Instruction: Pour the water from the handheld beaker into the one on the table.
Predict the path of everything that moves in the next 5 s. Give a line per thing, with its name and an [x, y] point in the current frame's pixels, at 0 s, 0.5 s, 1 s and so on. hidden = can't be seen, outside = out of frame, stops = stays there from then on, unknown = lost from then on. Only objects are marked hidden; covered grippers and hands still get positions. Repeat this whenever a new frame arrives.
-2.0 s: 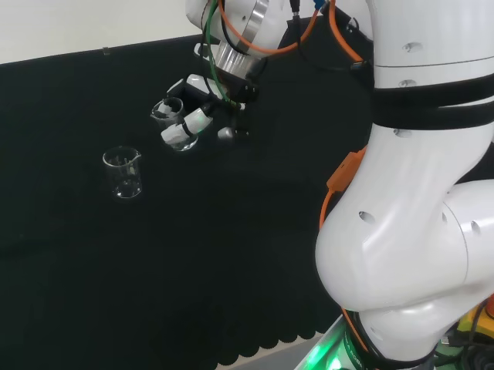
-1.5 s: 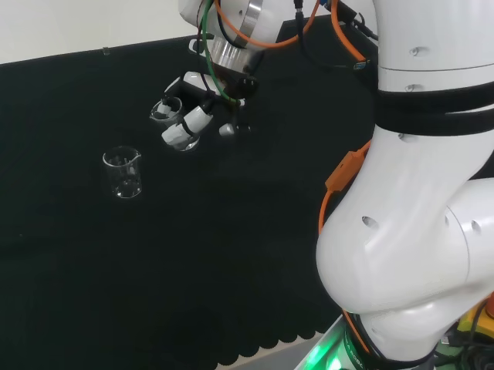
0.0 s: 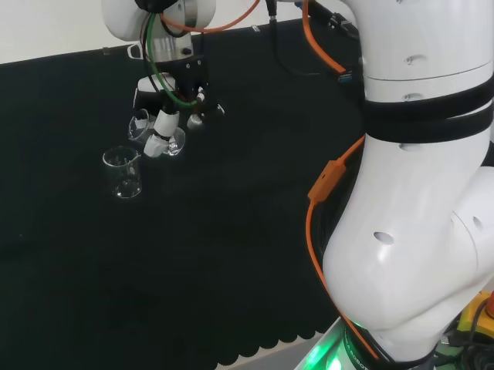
clear glass beaker: [157, 133] [154, 137] [153, 139] [151, 140] [147, 139] [146, 138] [146, 137] [145, 136] [143, 135] stops
robot's hand: [144, 140] [142, 145] [143, 148] [140, 150] [136, 148] [137, 146] stops

